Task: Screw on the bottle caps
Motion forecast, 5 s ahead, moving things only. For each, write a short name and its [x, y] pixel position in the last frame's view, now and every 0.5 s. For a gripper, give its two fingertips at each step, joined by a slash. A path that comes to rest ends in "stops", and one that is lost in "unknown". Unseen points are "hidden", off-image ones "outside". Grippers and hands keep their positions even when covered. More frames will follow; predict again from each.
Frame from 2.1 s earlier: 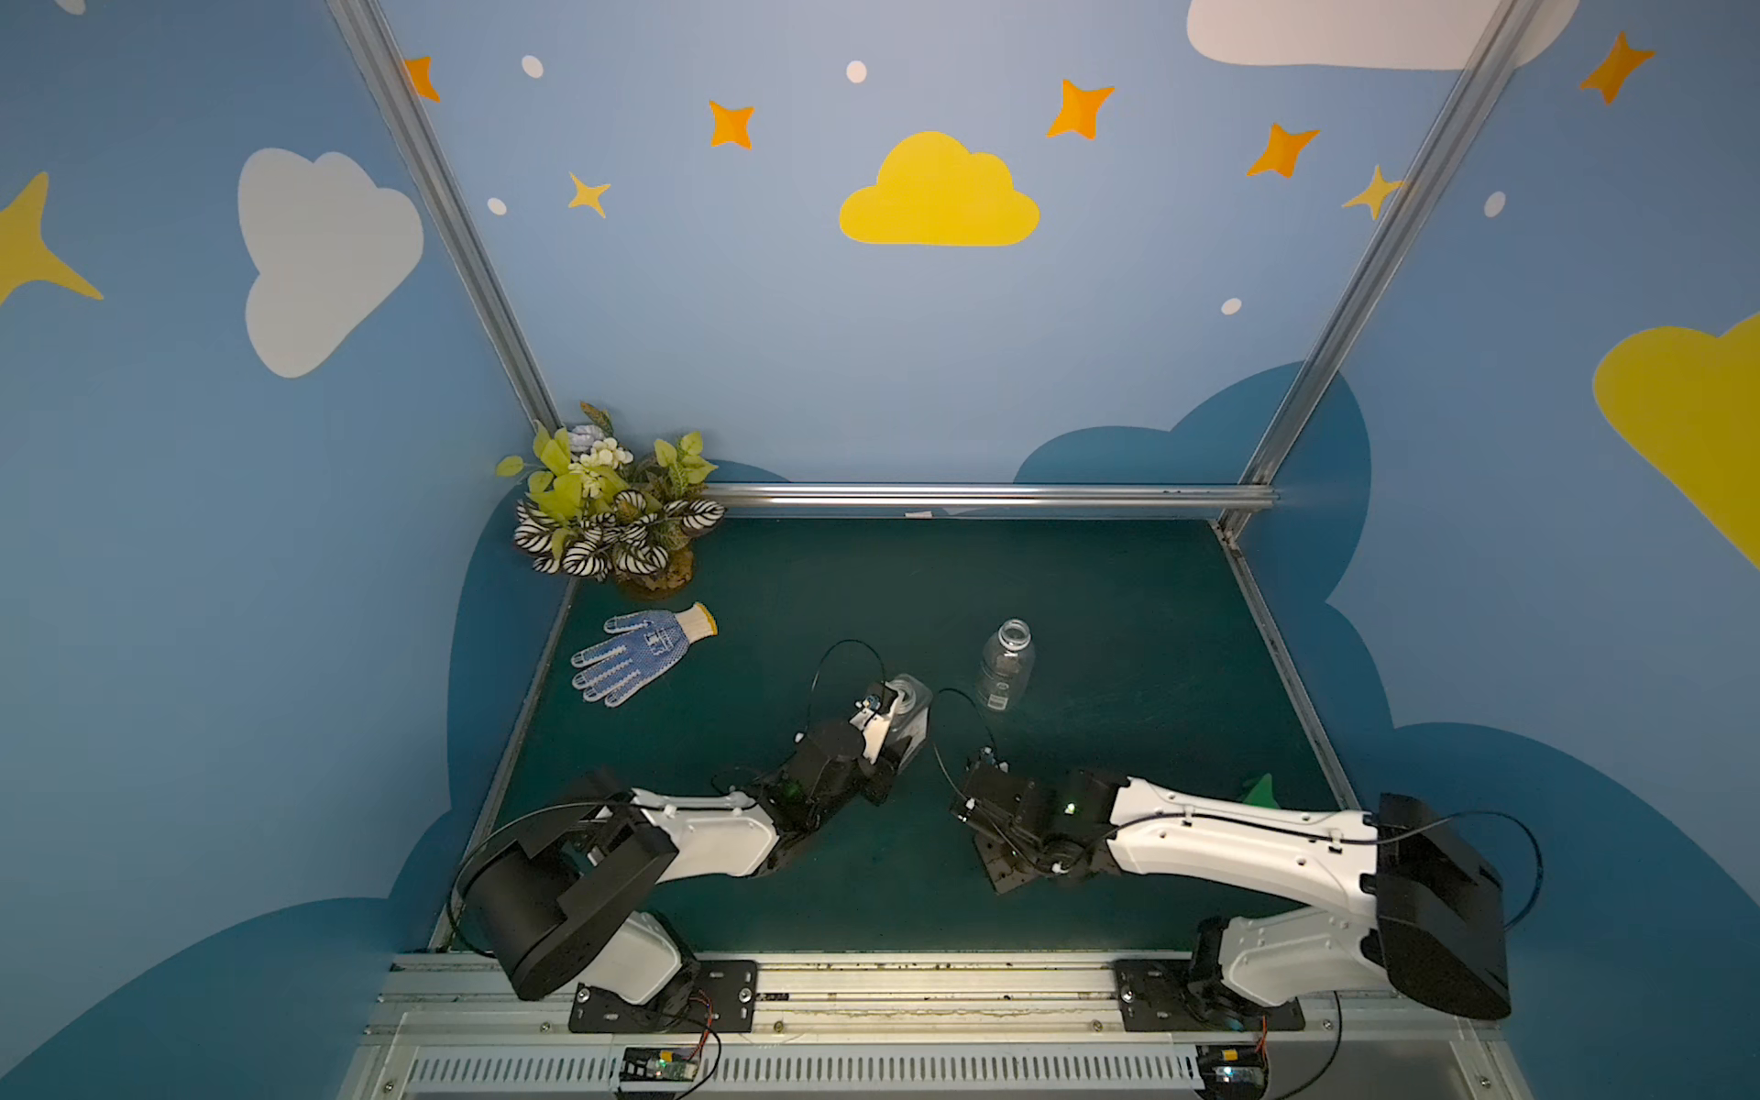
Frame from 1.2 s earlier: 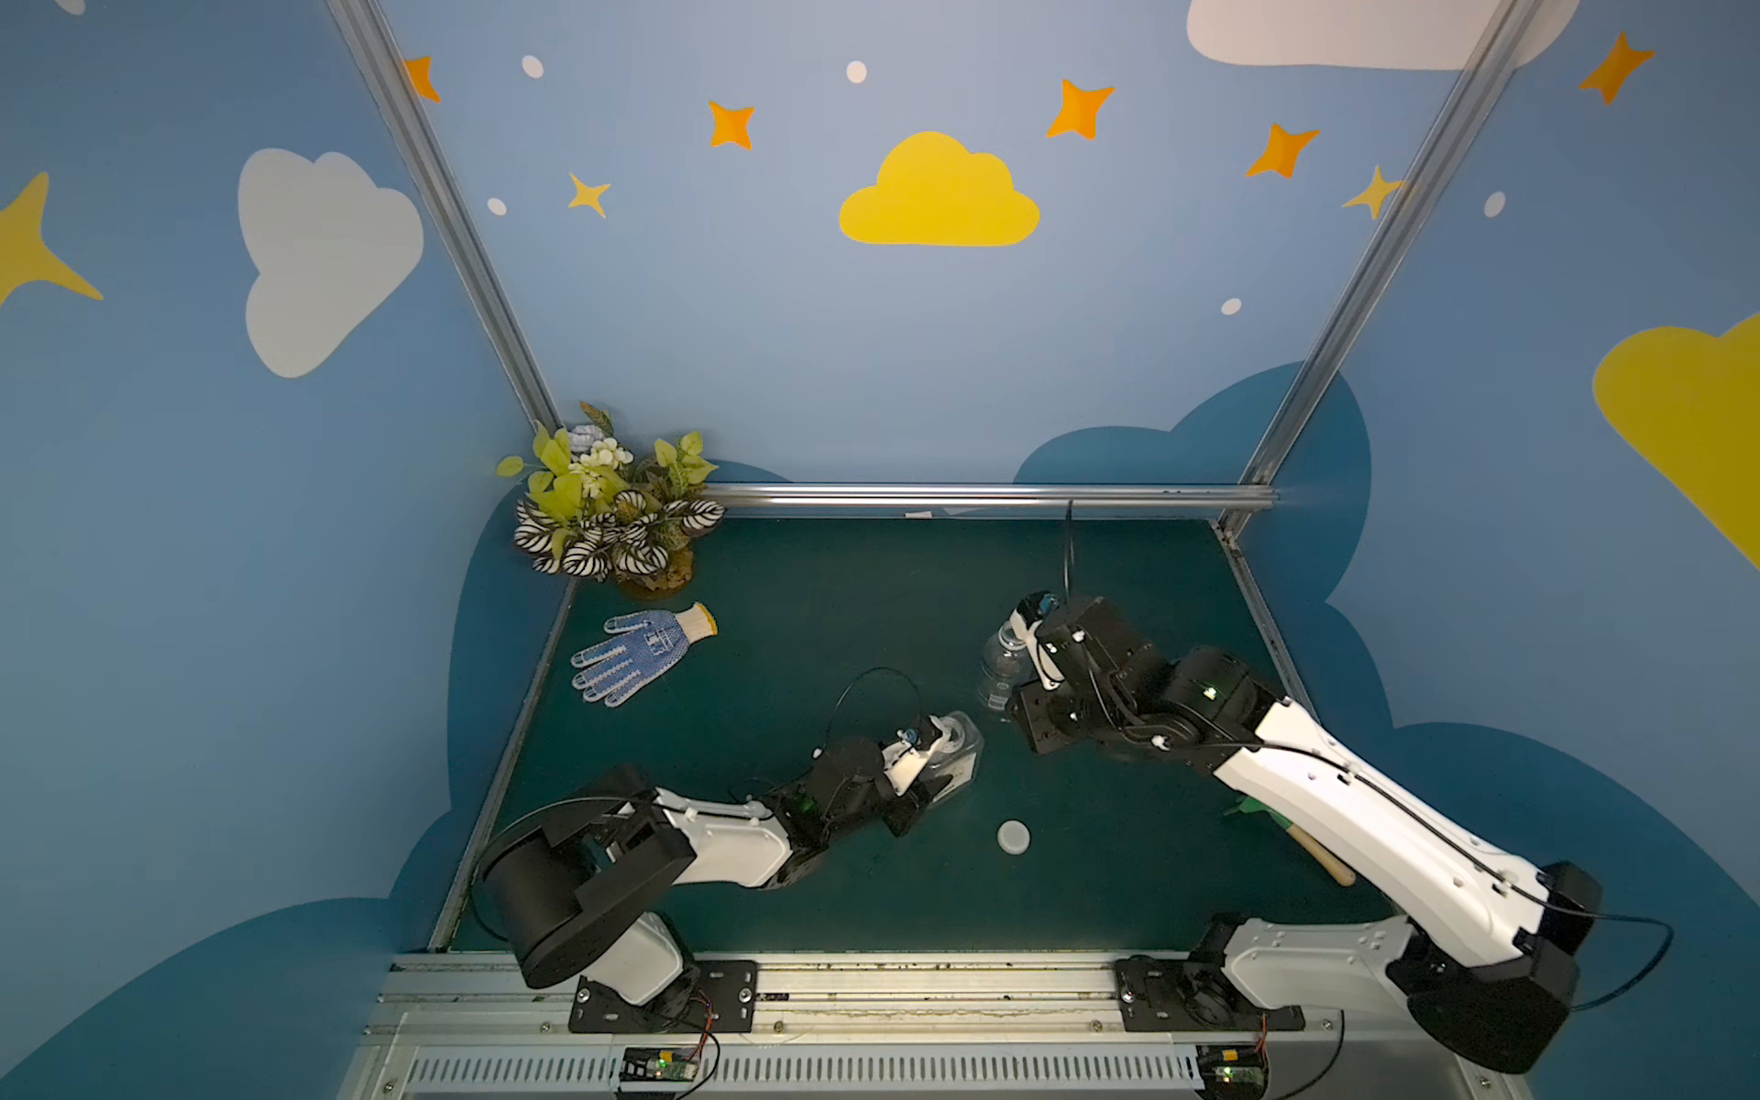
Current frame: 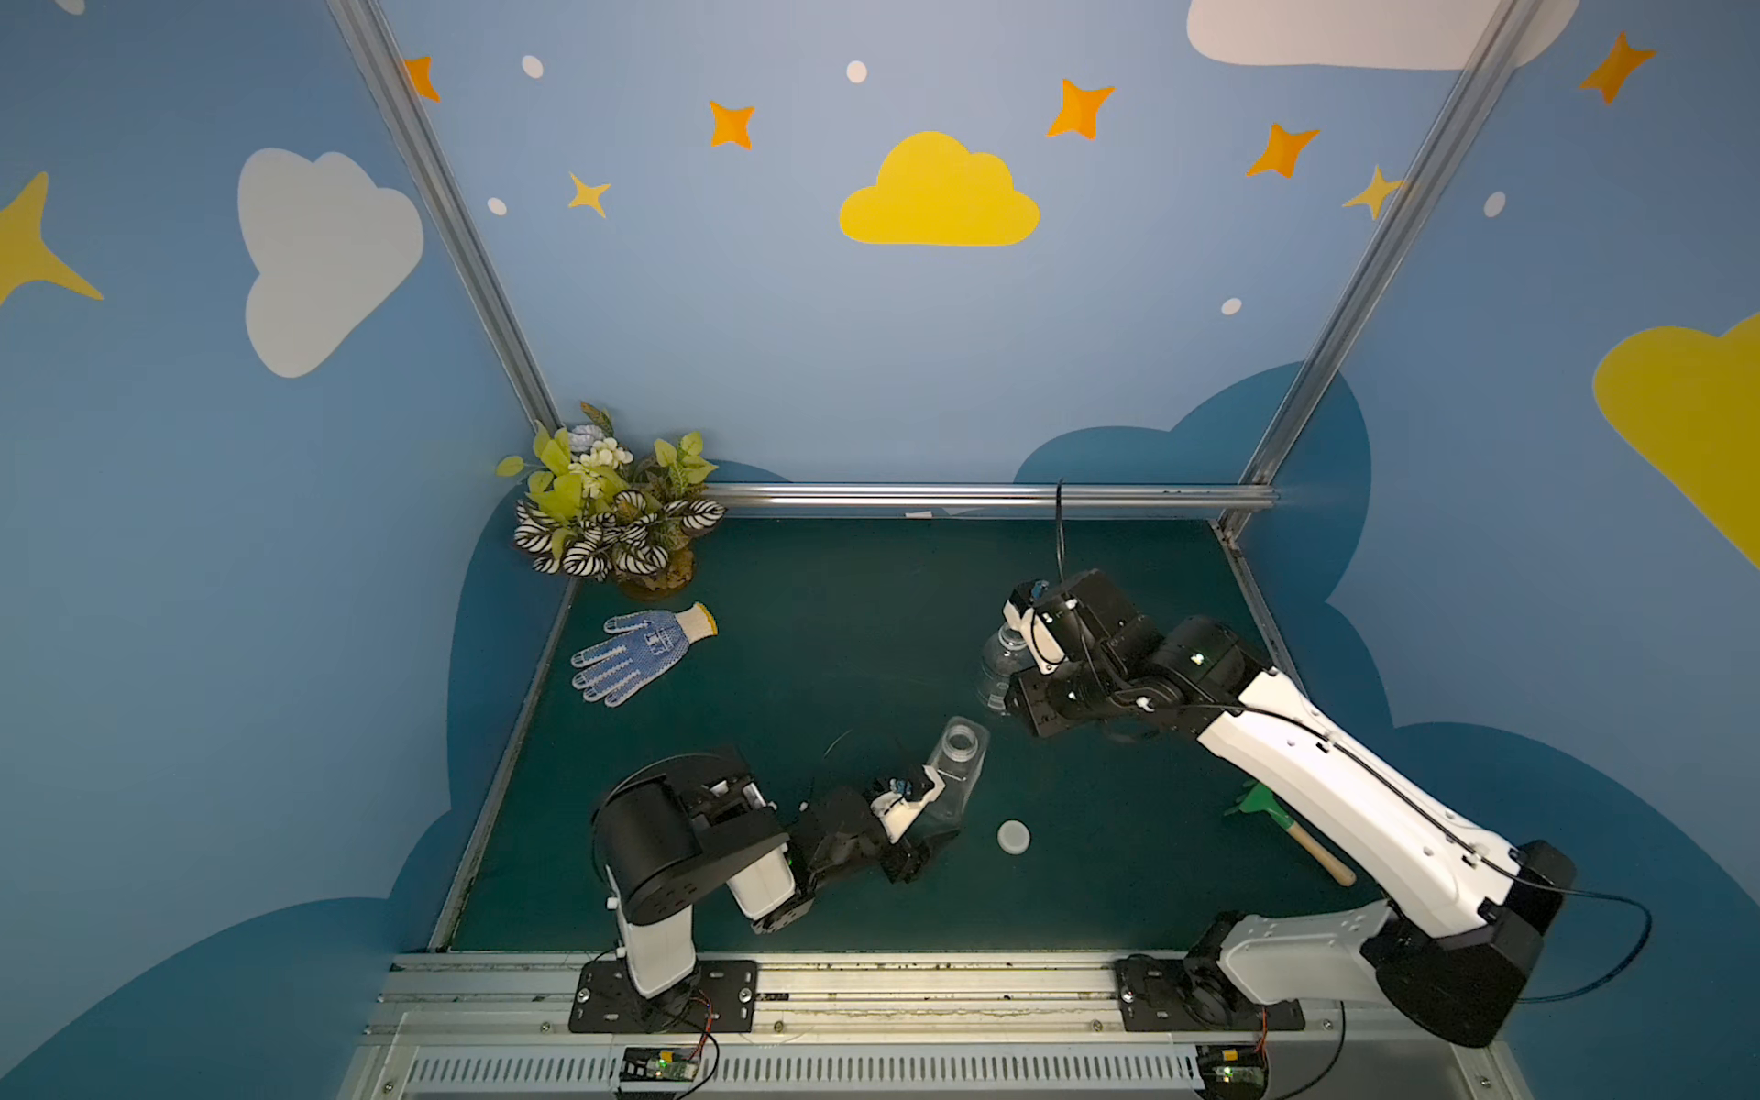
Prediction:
clear square plastic bottle: [951, 773] [965, 762] [957, 748] [952, 737] [949, 728] [950, 737] stops
left gripper: [929, 786]/[960, 830] [946, 773]/[982, 806] [935, 759]/[971, 786] [928, 738]/[964, 766] [922, 728]/[956, 757] [923, 731]/[958, 763] stops
right gripper: [1009, 720]/[1023, 696] [1012, 723]/[1026, 698] [1012, 723]/[1026, 698] [1010, 723]/[1024, 698] [994, 712]/[1008, 687] [963, 701]/[977, 678] [940, 705]/[958, 685] [933, 712]/[954, 694] stops

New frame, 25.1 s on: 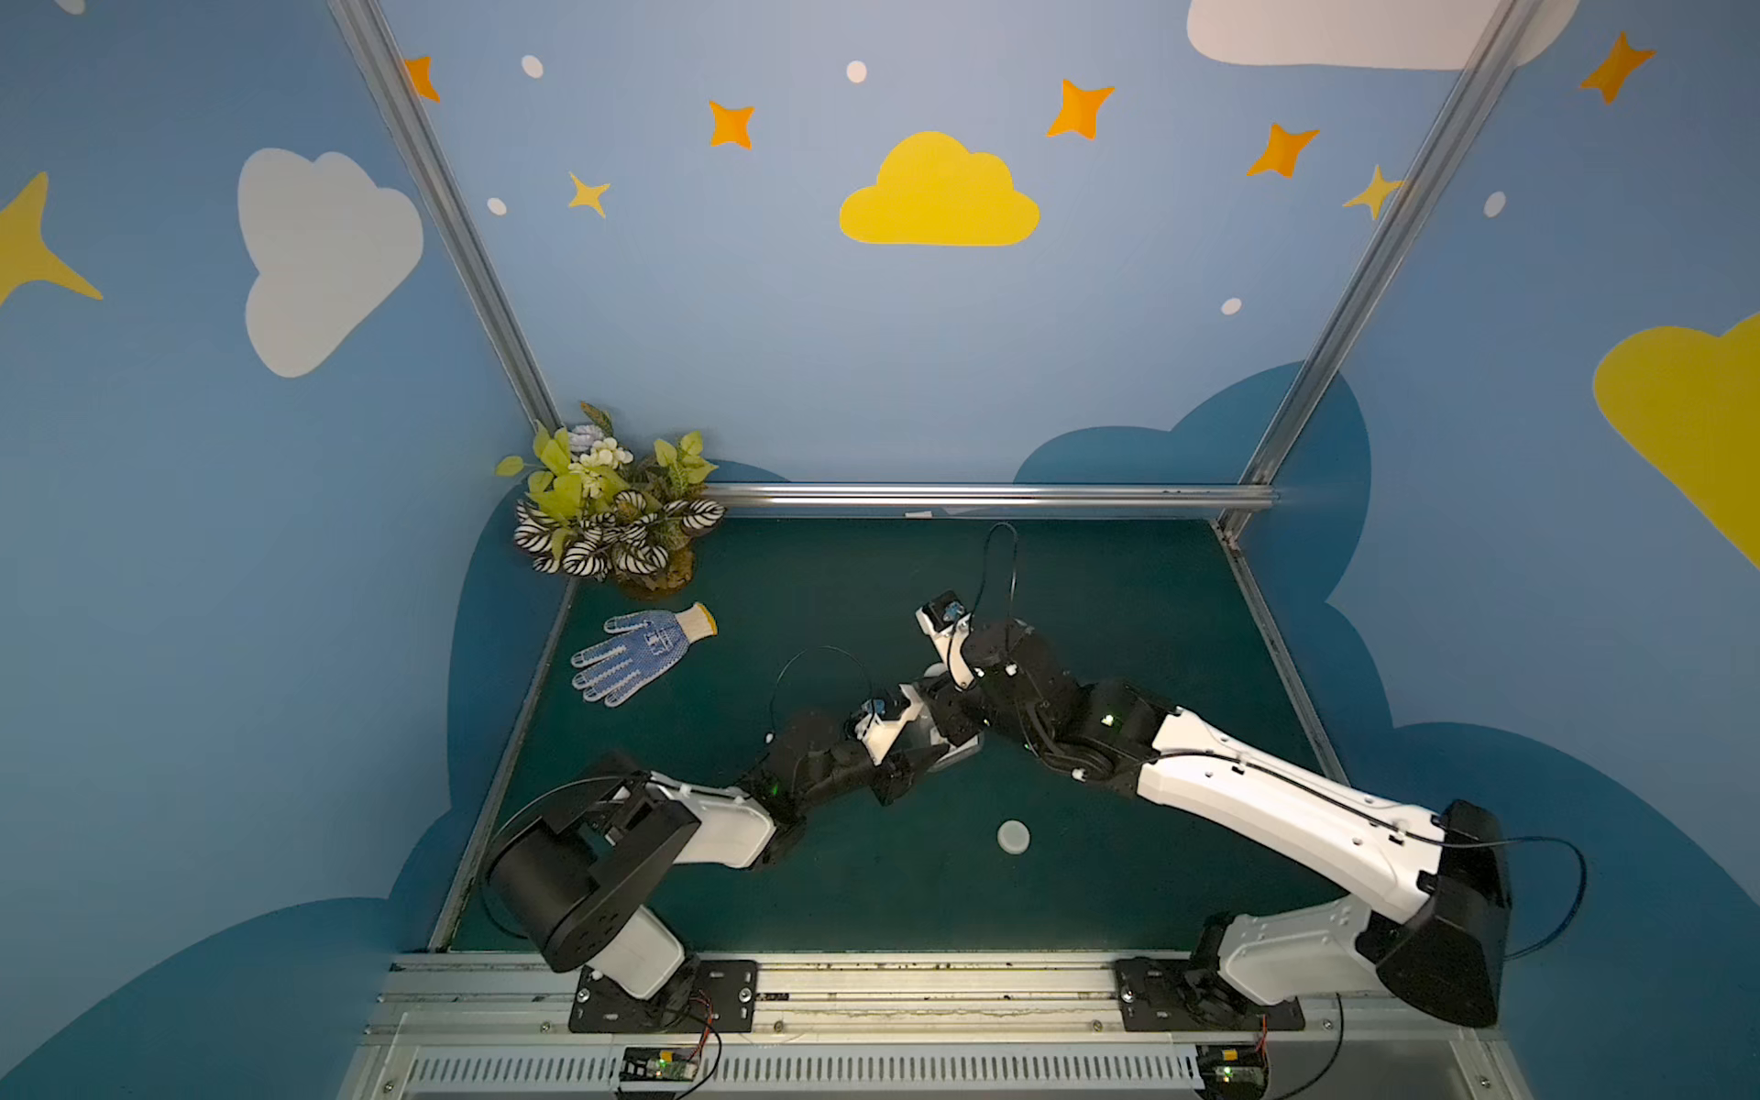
right gripper: [916, 693]/[946, 676] [949, 682]/[976, 646] [943, 687]/[970, 652] [937, 692]/[964, 658] [934, 695]/[961, 663] [937, 692]/[962, 665] [929, 690]/[954, 665] [916, 687]/[943, 671] [912, 681]/[947, 667] [936, 678]/[967, 653] [954, 679]/[979, 643]

